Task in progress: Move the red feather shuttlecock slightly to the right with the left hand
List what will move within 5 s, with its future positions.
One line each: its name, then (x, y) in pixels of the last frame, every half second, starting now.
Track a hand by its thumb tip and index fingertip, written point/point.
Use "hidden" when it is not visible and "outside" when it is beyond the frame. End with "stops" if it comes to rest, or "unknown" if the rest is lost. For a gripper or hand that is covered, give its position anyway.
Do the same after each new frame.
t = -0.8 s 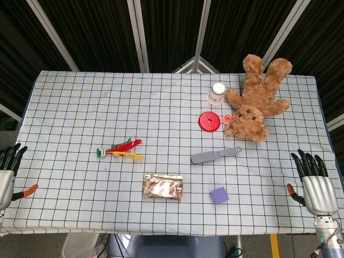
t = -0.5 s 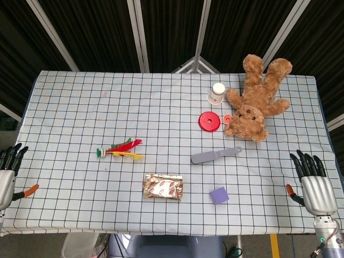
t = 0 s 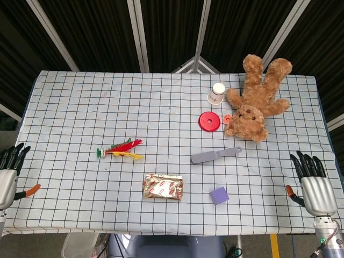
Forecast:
red feather shuttlecock: (120, 150) (120, 150) (120, 150) (120, 150) (120, 150) (120, 150) (123, 148) (131, 147) (143, 149) (139, 151) (139, 151)
left robot hand: (40, 185)/(30, 147) (56, 177)/(55, 150) (105, 167)/(108, 152) (128, 161)/(132, 147) (137, 158)/(141, 150) (137, 155)/(140, 148) (138, 151)/(140, 147) (136, 148)/(137, 145) (129, 147)/(129, 144) (126, 154)/(125, 137) (122, 159)/(116, 121)
right robot hand: (288, 186)/(291, 155) (286, 187)/(290, 156) (285, 187)/(290, 156) (287, 187)/(293, 155) (289, 186)/(297, 154) stops

